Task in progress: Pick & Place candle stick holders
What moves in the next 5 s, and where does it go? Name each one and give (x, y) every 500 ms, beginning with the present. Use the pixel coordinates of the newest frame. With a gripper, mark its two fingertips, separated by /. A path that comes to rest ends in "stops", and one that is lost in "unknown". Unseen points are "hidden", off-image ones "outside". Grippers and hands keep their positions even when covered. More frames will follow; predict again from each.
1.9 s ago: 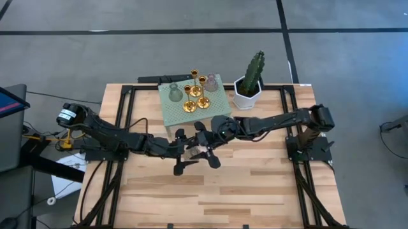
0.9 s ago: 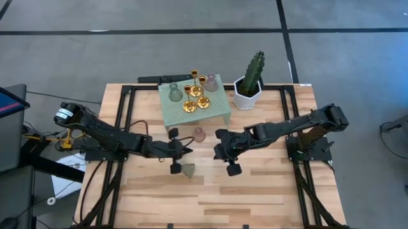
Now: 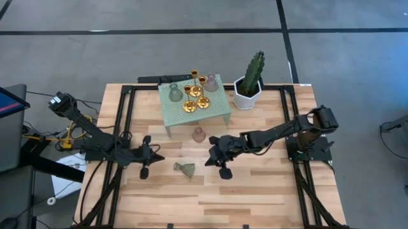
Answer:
green glass candle holder: (186, 169) (186, 169) (186, 169) (186, 169) (188, 169) (189, 169) (192, 169) (195, 167) (199, 155) (211, 145) (211, 145)
left gripper: (165, 158)/(165, 157) (164, 165)/(164, 163) (166, 166)/(165, 160) (172, 166)/(170, 159) (175, 166)/(174, 161) (178, 167)/(178, 164) (182, 168)/(182, 166) (184, 167)/(184, 165) (182, 160)/(181, 158) stops
right gripper: (205, 165)/(205, 164) (202, 160)/(202, 159) (202, 160)/(202, 159) (203, 160)/(203, 159) (204, 161)/(204, 160) (205, 161)/(205, 160) (206, 162)/(206, 160) (208, 162)/(208, 161) (209, 162)/(209, 161) (211, 160)/(211, 159) (216, 152)/(216, 150)

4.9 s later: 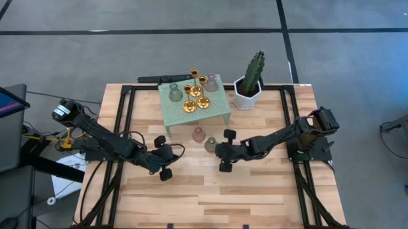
green glass candle holder: (211, 145) (211, 145) (211, 145) (211, 145) (208, 146) (208, 145) (205, 145) (198, 146) (191, 146) (182, 139) (175, 124)
left gripper: (180, 157)/(180, 156) (179, 160)/(178, 158) (177, 158)/(177, 157) (173, 155)/(173, 153) (172, 155)/(171, 154) (172, 155)/(171, 154) (172, 156)/(171, 155) (170, 158)/(169, 157) (169, 160)/(168, 159) (167, 163)/(166, 162) (165, 164)/(165, 163)
right gripper: (215, 153)/(215, 151) (217, 149)/(217, 148) (217, 149)/(218, 145) (214, 149)/(217, 139) (206, 147)/(211, 139) (205, 145)/(209, 138) (202, 144)/(205, 138) (194, 144)/(197, 139) (187, 145)/(189, 139) (178, 137)/(181, 131) (171, 123)/(174, 117)

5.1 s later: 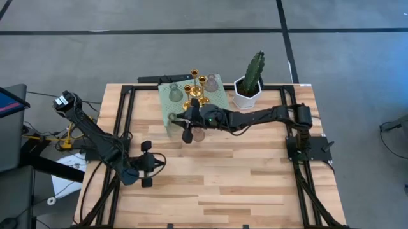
green glass candle holder: (174, 123) (173, 116) (175, 113) (175, 113) (175, 113) (174, 109) stops
right gripper: (171, 122)/(173, 116) (169, 114)/(173, 110) (171, 111)/(175, 106) (170, 111)/(174, 103) (170, 110)/(173, 101) (168, 108)/(173, 98) (167, 110)/(172, 98) (173, 118)/(177, 107) (199, 142)/(200, 134) (206, 153)/(206, 148) (201, 156)/(201, 153)

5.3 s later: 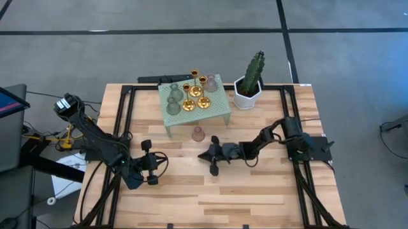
pink glass candle holder: (198, 134) (198, 134) (198, 134) (198, 134) (198, 134) (197, 134) (197, 134) (196, 134) (196, 134) (179, 129) (174, 127)
right gripper: (198, 157)/(198, 156) (198, 155)/(198, 150) (198, 153)/(199, 145) (198, 148)/(201, 138) (197, 142)/(202, 132) (196, 139)/(200, 129) (194, 136)/(199, 126) (193, 134)/(198, 125) (193, 133)/(198, 127) (196, 139)/(198, 135) (197, 146)/(198, 142)

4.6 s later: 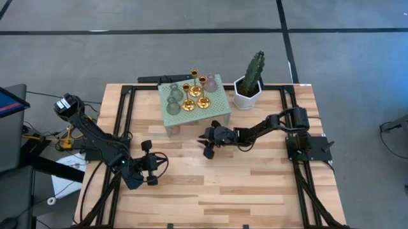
left gripper: (167, 159)/(167, 158) (167, 158)/(167, 157) (166, 157)/(166, 156) (165, 152)/(164, 151) (160, 140)/(159, 138) (155, 128)/(153, 127) (157, 130)/(156, 129) (162, 134)/(162, 133) (163, 132)/(163, 130) (162, 127)/(162, 126) (164, 121)/(164, 119)
right gripper: (196, 141)/(198, 137) (197, 147)/(198, 144) stops

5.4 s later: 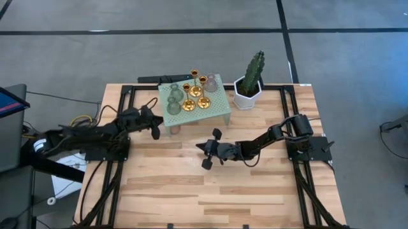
left gripper: (166, 120)/(166, 118) (171, 125)/(171, 123) stops
right gripper: (196, 146)/(196, 144) (196, 146)/(196, 144) (193, 144)/(194, 140) (190, 142)/(192, 135) (187, 141)/(191, 131) (180, 139)/(185, 130) (177, 135)/(183, 126) (175, 133)/(182, 125) (174, 133)/(181, 125) (172, 134)/(180, 125) (170, 135)/(178, 126)

